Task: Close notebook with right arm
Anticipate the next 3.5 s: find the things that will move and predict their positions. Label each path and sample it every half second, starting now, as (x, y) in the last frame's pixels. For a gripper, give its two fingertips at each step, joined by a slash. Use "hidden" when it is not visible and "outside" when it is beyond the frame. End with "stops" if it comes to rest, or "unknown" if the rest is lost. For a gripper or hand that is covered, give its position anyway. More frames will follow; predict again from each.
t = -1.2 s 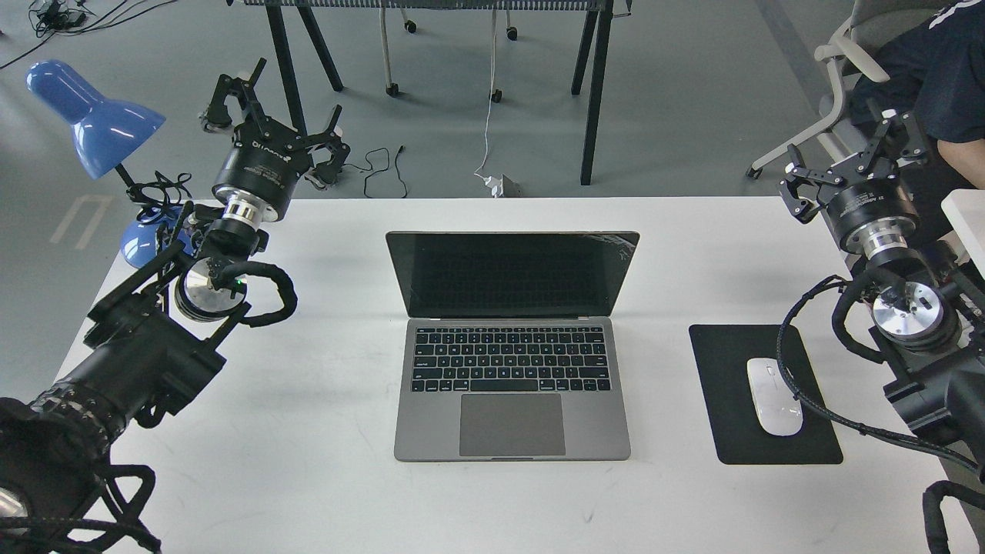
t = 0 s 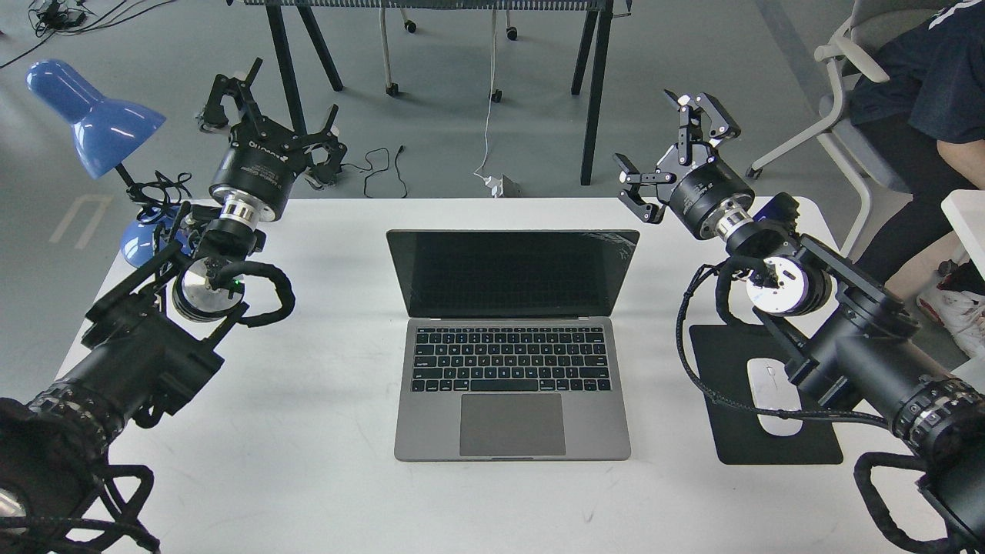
grey laptop: (512, 343) (512, 360) (512, 382) stops
robot's right gripper: (667, 96)/(622, 154) (614, 149)/(576, 208) (600, 218)/(578, 278) (566, 291)/(568, 346) (566, 304)/(573, 357) (568, 311)/(575, 364) (571, 314)/(578, 367) (689, 126)/(655, 186)

